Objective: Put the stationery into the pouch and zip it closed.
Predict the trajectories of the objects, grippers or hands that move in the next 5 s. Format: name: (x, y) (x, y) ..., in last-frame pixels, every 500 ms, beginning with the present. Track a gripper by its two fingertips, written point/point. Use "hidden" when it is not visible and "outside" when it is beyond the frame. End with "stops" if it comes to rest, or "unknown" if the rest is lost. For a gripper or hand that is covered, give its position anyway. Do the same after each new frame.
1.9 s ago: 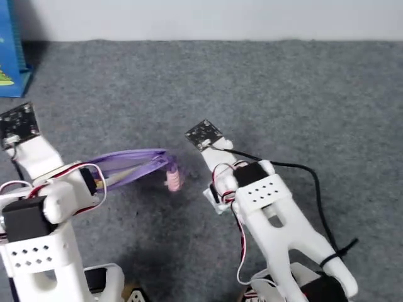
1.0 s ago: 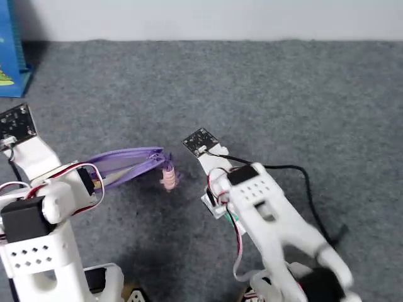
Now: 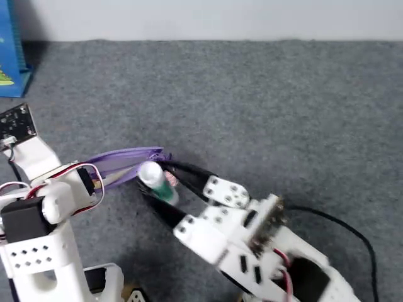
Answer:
purple mesh zipper pouch: (120, 171) (120, 171) (120, 171) (120, 171) (120, 171) (120, 171) (120, 171) (126, 169) (160, 162) (197, 159) (230, 154)
green and white glue stick: (158, 183) (125, 166) (122, 164) (130, 167) (131, 166) (131, 166) (131, 166) (134, 168) hidden hidden hidden
left gripper: (94, 172)/(98, 177) (94, 172)/(98, 177) (94, 172)/(98, 177) (94, 172)/(98, 177) (94, 172)/(98, 177) (94, 172)/(98, 177) (94, 172)/(98, 177) (101, 163)/(104, 167) (167, 140)/(170, 143) (221, 132)/(223, 136) (201, 121)/(240, 141)
right gripper: (138, 180)/(157, 162) (106, 164)/(123, 146) (106, 159)/(131, 130) (143, 171)/(169, 142) (160, 179)/(183, 158) (159, 180)/(182, 162) (157, 177)/(172, 168) (171, 194)/(184, 185) (180, 218)/(195, 208) (186, 221)/(201, 213) (195, 209)/(213, 203)

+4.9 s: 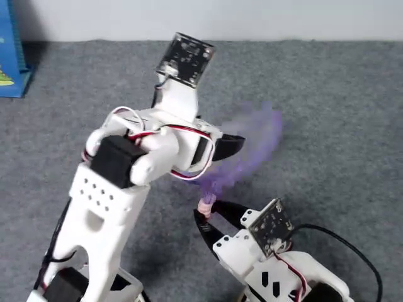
purple mesh zipper pouch: (230, 151) (229, 165) (228, 161) (228, 159) (229, 158) (229, 157) (229, 157) (228, 156) (221, 152) (217, 154) (215, 157)
left gripper: (205, 118)/(245, 139) (188, 130)/(220, 147) (146, 149)/(174, 166) (156, 158)/(189, 181) (165, 166)/(203, 197) (173, 169)/(211, 203) (178, 164)/(212, 197) (195, 163)/(214, 190) (201, 168)/(210, 177) (199, 173)/(206, 178) (195, 178)/(203, 184)
right gripper: (195, 209)/(212, 203) (196, 209)/(214, 203) (210, 194)/(229, 190) (211, 193)/(229, 189) (211, 191)/(229, 188) (211, 191)/(229, 187) (211, 191)/(229, 187) (207, 197)/(224, 191) (213, 188)/(230, 183) (225, 171)/(241, 165) (238, 153)/(253, 145)

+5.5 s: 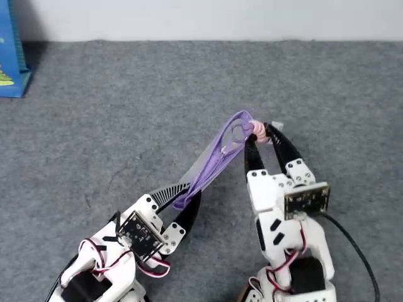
purple mesh zipper pouch: (213, 160) (226, 167) (239, 174) (241, 176) (203, 158) (158, 168) (139, 172) stops
green and white glue stick: hidden hidden (212, 194) (215, 196) hidden (152, 193) stops
cream pen: hidden hidden (227, 170) (229, 172) hidden (159, 175) stops
orange and black marker: hidden hidden (222, 190) (224, 193) hidden (159, 176) stops
left gripper: (192, 184)/(200, 189) (180, 187)/(185, 191) (167, 191)/(170, 193) (162, 191)/(173, 195) (83, 158)/(128, 153) (54, 161)/(100, 148) (68, 164)/(90, 158) (102, 175)/(107, 175) (117, 183)/(120, 183) (110, 196)/(114, 196) (103, 198)/(106, 198)
right gripper: (251, 135)/(265, 125) (269, 127)/(283, 118) (287, 120)/(300, 112) (287, 130)/(300, 125) (219, 135)/(236, 128) (218, 149)/(253, 141) (225, 167)/(245, 163) (238, 186)/(243, 185) (246, 203)/(250, 201) (256, 218)/(260, 217) (256, 218)/(260, 217)

